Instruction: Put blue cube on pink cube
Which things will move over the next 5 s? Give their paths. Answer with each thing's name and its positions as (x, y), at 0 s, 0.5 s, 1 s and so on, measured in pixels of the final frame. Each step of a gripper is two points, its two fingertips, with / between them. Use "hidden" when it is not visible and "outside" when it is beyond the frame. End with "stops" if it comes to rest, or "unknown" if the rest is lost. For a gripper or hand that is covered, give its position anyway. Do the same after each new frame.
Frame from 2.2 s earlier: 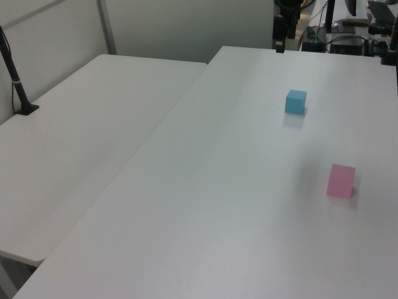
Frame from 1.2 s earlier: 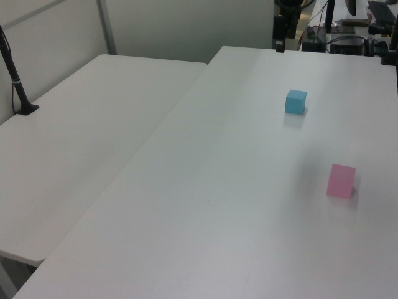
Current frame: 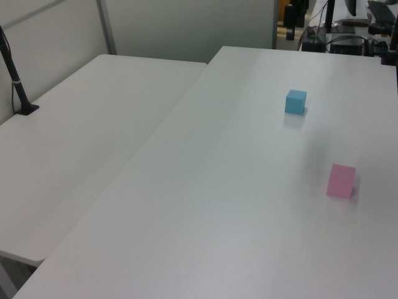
blue cube: (295, 102) (295, 102) (295, 102) (295, 102) (295, 102) (295, 102) (295, 100) (294, 92) (290, 46) (276, 53) (264, 72)
gripper: (300, 28)/(291, 40) (315, 24)/(307, 35) (308, 30)/(300, 42) (301, 60)/(294, 72) (301, 86)/(294, 98) (301, 90)/(295, 102) (297, 97)/(293, 105) (295, 89)/(291, 97) (293, 37)/(288, 44) (280, 45)/(275, 53) (263, 69)/(256, 77)

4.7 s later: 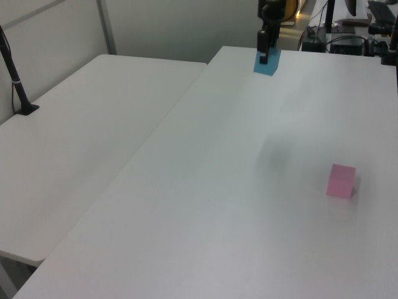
blue cube: (267, 62) (262, 78) (302, 98) (330, 97) (346, 111) (351, 143) (348, 155) (346, 157) (346, 162) stops
gripper: (270, 56)/(265, 63) (264, 73)/(257, 81) (305, 92)/(302, 104) (337, 91)/(336, 104) (344, 100)/(343, 113) (350, 139)/(351, 153) (346, 147)/(346, 161) (346, 148)/(344, 162) (348, 145)/(345, 165) (347, 141)/(344, 162) (348, 82)/(342, 100)

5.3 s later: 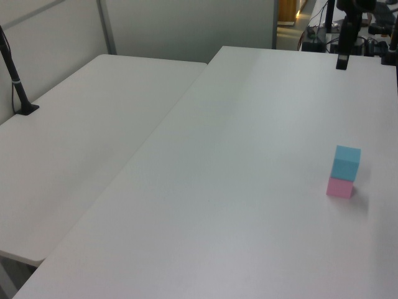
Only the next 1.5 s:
gripper: (347, 54)/(341, 69) (299, 45)/(291, 57) (289, 40)/(281, 51) (291, 38)/(282, 49)

